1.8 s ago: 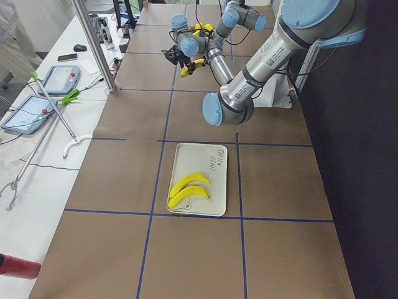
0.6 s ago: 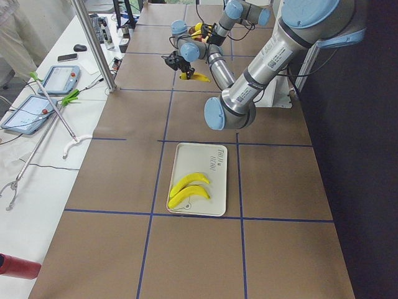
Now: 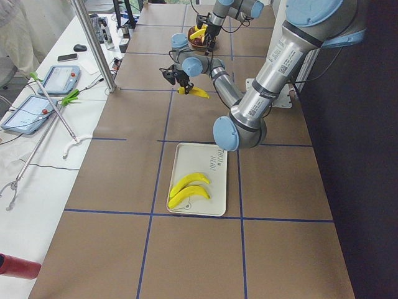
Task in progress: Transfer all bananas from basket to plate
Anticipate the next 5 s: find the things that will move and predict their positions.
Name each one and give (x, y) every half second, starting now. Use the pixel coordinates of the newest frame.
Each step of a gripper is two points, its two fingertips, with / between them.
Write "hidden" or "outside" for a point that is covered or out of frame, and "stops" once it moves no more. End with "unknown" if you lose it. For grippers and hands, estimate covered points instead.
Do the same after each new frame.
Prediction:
yellow banana: (194, 92) (194, 107) (196, 136) (198, 164) (195, 168) stops
yellow banana: (198, 34) (198, 34) (198, 34) (198, 34) (198, 34) (198, 34) (198, 34) (198, 34) (198, 34) (196, 35) (192, 38)
robot's left gripper: (187, 92)/(184, 89) (190, 115)/(187, 111) (196, 147)/(194, 143) (193, 162)/(191, 157) (188, 161)/(185, 146) (186, 157)/(184, 142) (186, 157)/(183, 141) (186, 156)/(184, 141) (187, 156)/(184, 140) (187, 153)/(184, 137) (185, 134)/(182, 118)
robot's right gripper: (206, 55)/(204, 46) (200, 48)/(198, 39) (197, 43)/(195, 34) (197, 41)/(194, 32) (198, 39)/(195, 31) (207, 34)/(203, 27) (210, 33)/(206, 28) (208, 35)/(205, 31) (205, 35)/(204, 34) (204, 30)/(202, 29) (195, 38)/(193, 36)

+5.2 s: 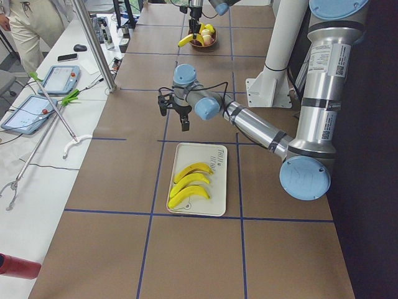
yellow banana: (190, 39) (196, 51) (201, 63) (201, 67) (198, 69) (197, 71) (197, 71) (196, 73) (195, 80) (192, 112) (189, 145)
robot's left gripper: (183, 124)/(180, 108) (189, 100)/(184, 85) (190, 87)/(184, 72) (191, 80)/(184, 66) (197, 81)/(190, 68) (198, 76)/(192, 68) (196, 75)/(192, 70) (195, 77)/(192, 73) (188, 92)/(185, 88) (185, 124)/(182, 120) (187, 153)/(185, 148)
robot's right gripper: (193, 43)/(191, 42) (194, 57)/(192, 55) (199, 64)/(198, 63) (202, 70)/(201, 70) (202, 70)/(201, 70) (203, 71)/(202, 70) (204, 71)/(203, 71) (204, 66)/(201, 65) (197, 58)/(195, 56) (191, 55)/(190, 50) (190, 51)/(188, 46)

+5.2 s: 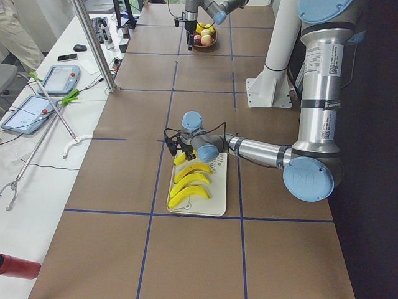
robot's left gripper: (187, 157)/(184, 152) (182, 168)/(178, 152) (176, 183)/(177, 165) (177, 207)/(183, 187) (181, 214)/(184, 191) (180, 215)/(184, 192) (180, 221)/(186, 198) stops
robot's right gripper: (190, 51)/(188, 45) (188, 47)/(186, 41) (186, 34)/(182, 27) (189, 18)/(183, 13) (195, 9)/(190, 5) (200, 4)/outside stops

